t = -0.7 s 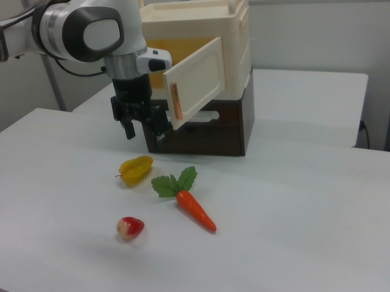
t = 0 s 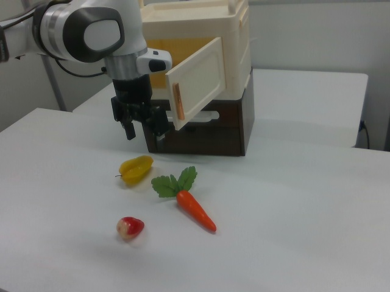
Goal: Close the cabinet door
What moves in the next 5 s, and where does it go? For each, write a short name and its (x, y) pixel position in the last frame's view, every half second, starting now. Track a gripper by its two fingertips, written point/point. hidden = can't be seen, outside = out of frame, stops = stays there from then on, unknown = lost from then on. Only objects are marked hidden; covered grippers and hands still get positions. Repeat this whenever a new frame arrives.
cream cabinet door: (197, 83) (197, 83) (197, 83) (197, 83) (197, 83) (197, 83) (197, 83) (197, 83) (190, 78) (183, 73) (181, 70)
gripper: (159, 148)/(134, 139) (160, 148)/(134, 139) (160, 148)/(134, 139) (160, 149)/(134, 140) (157, 152)/(132, 145) (153, 145)/(144, 145) (188, 131)/(188, 131) (208, 120)/(208, 121) (196, 103)/(196, 103) (160, 96)/(159, 96) (148, 89)/(148, 89)

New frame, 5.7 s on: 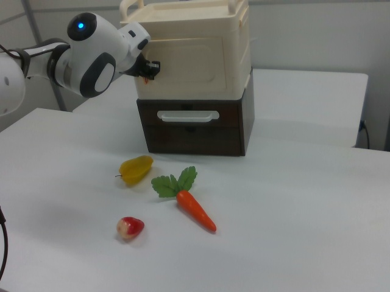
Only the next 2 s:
gripper: (153, 77)/(152, 77) (150, 72)/(149, 72) (155, 85)/(154, 85) (152, 118)/(147, 117) (163, 144)/(143, 138)

